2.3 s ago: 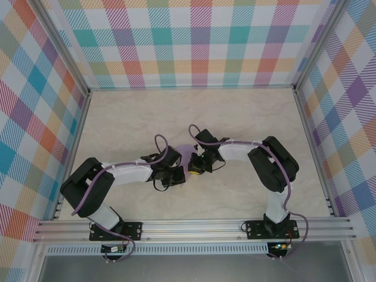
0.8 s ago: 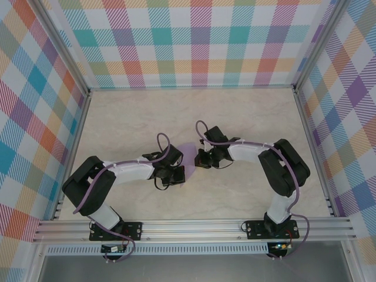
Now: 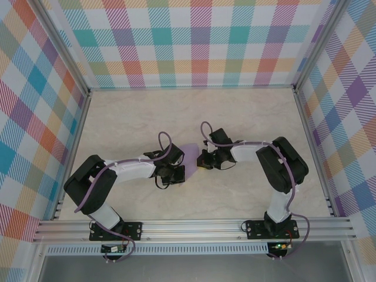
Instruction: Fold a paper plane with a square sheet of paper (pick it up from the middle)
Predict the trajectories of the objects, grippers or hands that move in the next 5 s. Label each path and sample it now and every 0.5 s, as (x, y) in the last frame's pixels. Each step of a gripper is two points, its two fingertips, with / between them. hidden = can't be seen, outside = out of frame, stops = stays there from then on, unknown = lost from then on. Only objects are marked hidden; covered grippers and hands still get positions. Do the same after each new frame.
robot's left gripper: (182, 181)/(182, 181) (182, 180)/(182, 180) (185, 178)/(185, 178) (183, 181)/(183, 181) (177, 187)/(177, 187) (185, 172)/(185, 172) (181, 173)/(181, 173) (180, 173)/(180, 173) stops

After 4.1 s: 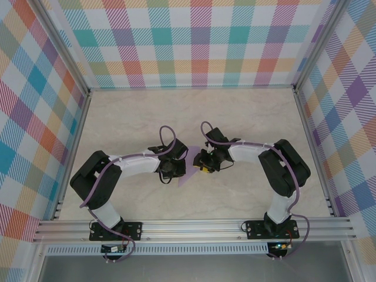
purple folded paper: (192, 163) (192, 161) (193, 158) (196, 156) (208, 156) (204, 161) (199, 166) stops
robot's left gripper: (180, 173)/(180, 173) (180, 173)/(180, 173) (175, 170)/(179, 169) (169, 159)/(182, 158) (165, 155)/(183, 154) (170, 160)/(187, 165) (181, 167)/(192, 177) (188, 167)/(195, 177) (190, 170)/(193, 174) (191, 172)/(193, 174) (192, 172)/(195, 176)
robot's right gripper: (195, 166)/(200, 169) (191, 165)/(194, 167) (194, 168)/(194, 168) (200, 158)/(200, 158) (206, 150)/(206, 150) (203, 162)/(203, 162) (200, 169)/(200, 169) (199, 166)/(199, 166) stops

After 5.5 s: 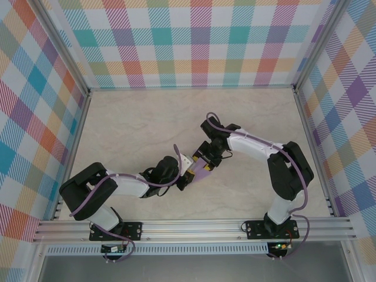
robot's left gripper: (193, 173)/(194, 174) (193, 172)/(194, 173) (193, 173)/(194, 173) (194, 172)/(194, 173) (194, 164)/(198, 168) (189, 169)/(194, 174) (187, 170)/(192, 174) (188, 172)/(192, 176) (192, 174)/(193, 175) (193, 176)/(194, 176) (194, 176)/(194, 177)

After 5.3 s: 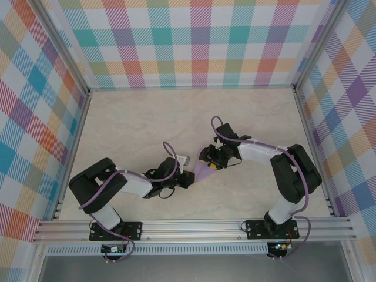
robot's left gripper: (195, 176)/(195, 176) (195, 177)/(195, 177) (196, 176)/(197, 176) (188, 168)/(195, 167) (197, 166)/(199, 165) (199, 170)/(199, 170) (198, 171)/(200, 170) (191, 173)/(195, 170) (192, 177)/(194, 176) stops

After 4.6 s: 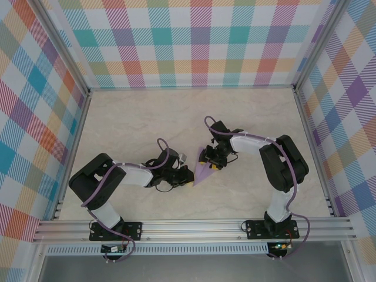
robot's left gripper: (194, 180)/(195, 180) (194, 176)/(195, 176) (200, 169)/(201, 169) (200, 171)/(200, 170) (199, 170)/(200, 170) (197, 162)/(197, 162) (197, 163)/(197, 163) (197, 164)/(197, 164) (196, 167)/(196, 167) stops

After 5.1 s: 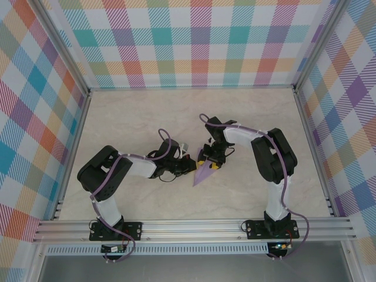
robot's right gripper: (201, 166)/(211, 170) (201, 167)/(211, 170) (201, 166)/(211, 169) (200, 162)/(207, 164) (200, 167)/(200, 167) (201, 168)/(201, 168) (201, 164)/(201, 164) (214, 149)/(214, 149) (204, 158)/(205, 158) (218, 143)/(219, 144) (203, 158)/(203, 158)

